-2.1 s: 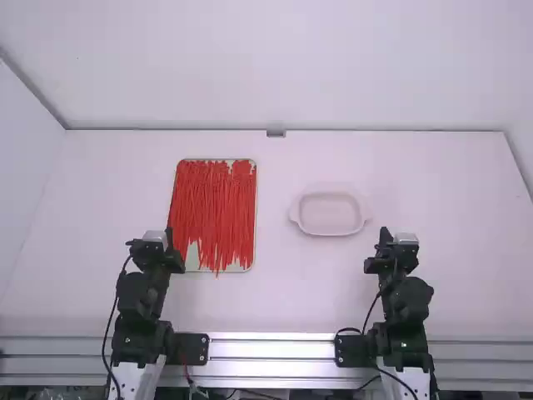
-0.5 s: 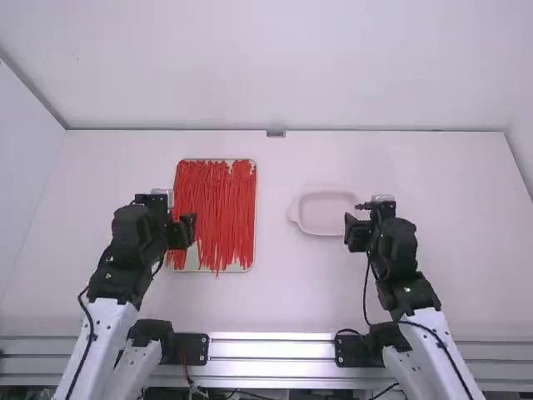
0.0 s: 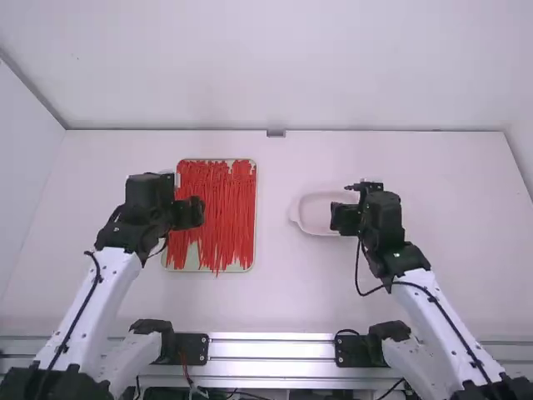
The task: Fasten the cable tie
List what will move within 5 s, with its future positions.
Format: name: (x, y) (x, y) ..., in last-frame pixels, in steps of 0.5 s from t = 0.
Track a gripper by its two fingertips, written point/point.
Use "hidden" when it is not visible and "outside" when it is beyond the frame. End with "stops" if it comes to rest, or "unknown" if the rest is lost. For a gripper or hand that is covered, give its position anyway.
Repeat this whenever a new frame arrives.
red cable tie: (197, 213) (197, 213) (197, 213) (197, 213) (197, 213) (198, 213) (198, 213) (200, 213) (202, 213) (199, 205) (193, 192)
robot's left gripper: (174, 209)/(204, 205) (178, 205)/(210, 199) (180, 193)/(212, 185) (186, 185)/(216, 177) (181, 183)/(206, 173) (189, 182)/(202, 177) (192, 182)/(200, 179) (194, 181)/(197, 180) (195, 181)/(197, 180) (193, 164)/(194, 164) (170, 134)/(171, 133)

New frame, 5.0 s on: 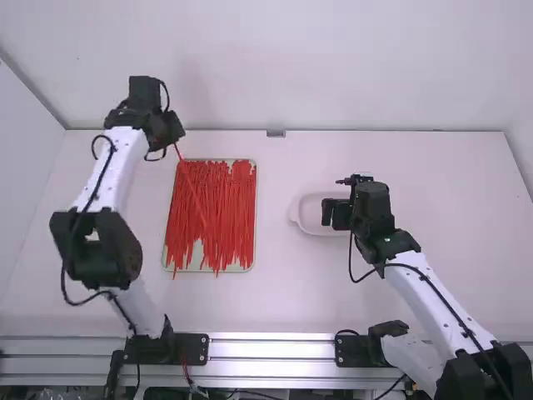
red cable tie: (193, 192) (191, 213) (189, 233) (212, 236) (234, 225) (253, 222) (255, 218) (262, 208) (281, 188) (280, 183) (278, 179)
robot's left gripper: (170, 134)/(171, 133) (141, 121)/(143, 120) (156, 178)/(158, 177) (192, 189)/(193, 189) (221, 174)/(222, 175) (238, 169)/(239, 169) (238, 167)/(239, 167) (232, 163)/(245, 166) (220, 143)/(233, 161) (253, 121)/(251, 155) (273, 129)/(270, 153)
robot's right gripper: (322, 202)/(357, 202) (322, 200)/(355, 199) (302, 206)/(332, 200) (280, 219)/(297, 202) (254, 243)/(264, 216) (243, 233)/(260, 207) (245, 221)/(252, 212) (256, 206)/(256, 206) (284, 181)/(284, 181) (286, 175)/(286, 175) (274, 176)/(274, 176)

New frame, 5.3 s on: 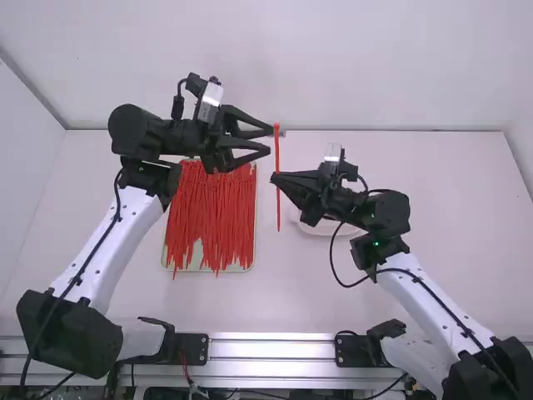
red cable tie: (277, 176) (274, 179) (273, 179) (265, 173) (258, 164) (258, 168) (268, 185) (275, 193) stops
robot's left gripper: (273, 131)/(270, 149) (278, 134)/(276, 144) (278, 137)/(278, 137) (267, 125)/(267, 125) (252, 107)/(252, 107) (260, 110)/(260, 110) (278, 124)/(278, 124) (279, 142)/(279, 142) stops
robot's right gripper: (273, 177)/(273, 177) (271, 179)/(271, 179) (269, 181)/(269, 181) (277, 184)/(288, 158) (267, 204)/(280, 162) (276, 218)/(284, 170) (280, 231)/(281, 195) (269, 229)/(269, 214) (268, 220)/(268, 220) (268, 218)/(268, 218) (271, 217)/(271, 217)

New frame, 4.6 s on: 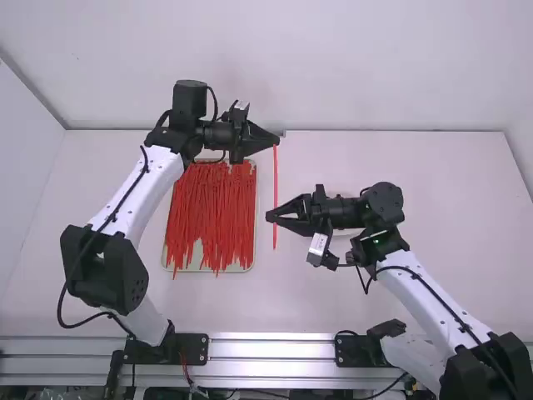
red cable tie: (276, 192) (277, 191) (278, 190) (277, 191) (278, 192) (277, 179) (274, 171) (269, 174) (265, 178) stops
robot's left gripper: (279, 140)/(279, 140) (279, 139)/(279, 139) (279, 138)/(279, 138) (280, 141)/(280, 141) (280, 144)/(280, 144) (284, 134)/(284, 134) (285, 136)/(285, 136) (272, 137)/(272, 137) (271, 150)/(271, 150) (278, 158)/(278, 158) (277, 159)/(277, 159)
robot's right gripper: (268, 218)/(268, 218) (271, 218)/(271, 216) (271, 219)/(271, 219) (271, 221)/(271, 221) (273, 225)/(273, 225) (272, 208)/(272, 208) (263, 192)/(263, 192) (261, 190)/(261, 190) (255, 191)/(255, 191) stops

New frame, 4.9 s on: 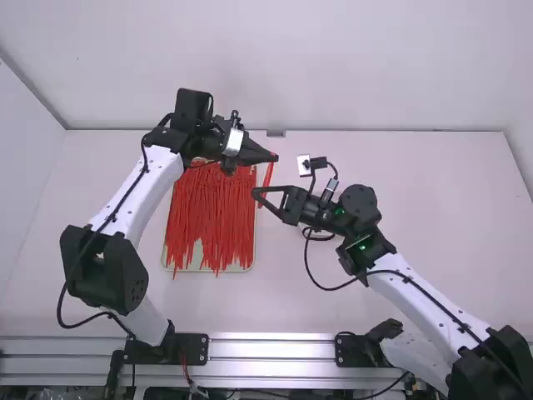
red cable tie: (266, 181) (268, 180) (266, 180) (268, 180) (266, 181) (266, 181) (266, 182) (267, 183) (269, 184) (270, 185) (267, 192)
robot's left gripper: (278, 158)/(278, 158) (277, 159)/(277, 159) (277, 159)/(277, 159) (277, 161)/(277, 161) (277, 162)/(277, 162) (278, 162)/(278, 162) (277, 162)/(277, 162) (278, 163)/(278, 163) (279, 166)/(279, 166) (277, 179)/(277, 179) (274, 188)/(274, 188)
robot's right gripper: (253, 193)/(253, 193) (258, 189)/(258, 189) (254, 190)/(254, 190) (256, 188)/(256, 188) (255, 189)/(255, 189) (255, 189)/(255, 189) (254, 190)/(254, 190) (256, 188)/(256, 188) (260, 184)/(260, 184) (262, 184)/(262, 184) (262, 190)/(262, 190)

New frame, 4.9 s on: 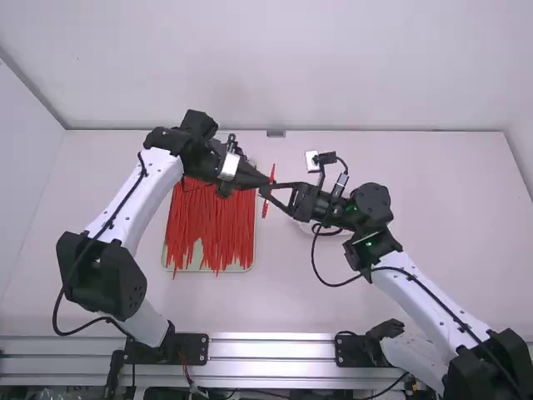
red cable tie: (268, 191) (261, 194) (256, 192) (259, 197) (264, 201) (271, 199) (278, 197) (284, 196) (285, 195) (279, 182) (268, 148)
robot's left gripper: (276, 186)/(276, 186) (267, 189)/(267, 189) (262, 186)/(262, 186) (270, 193)/(270, 193) (270, 192)/(270, 192) (271, 192)/(271, 192) (270, 209)/(270, 209) (268, 225)/(268, 225) (268, 227)/(268, 227) (262, 221)/(262, 221) (250, 185)/(250, 185)
robot's right gripper: (262, 188)/(262, 188) (271, 183)/(272, 183) (270, 177)/(272, 177) (267, 178)/(268, 177) (264, 179)/(264, 179) (268, 177)/(268, 177) (291, 166)/(291, 166) (306, 163)/(306, 163) (307, 164)/(307, 164) (317, 161)/(310, 152) (291, 176)/(289, 168)

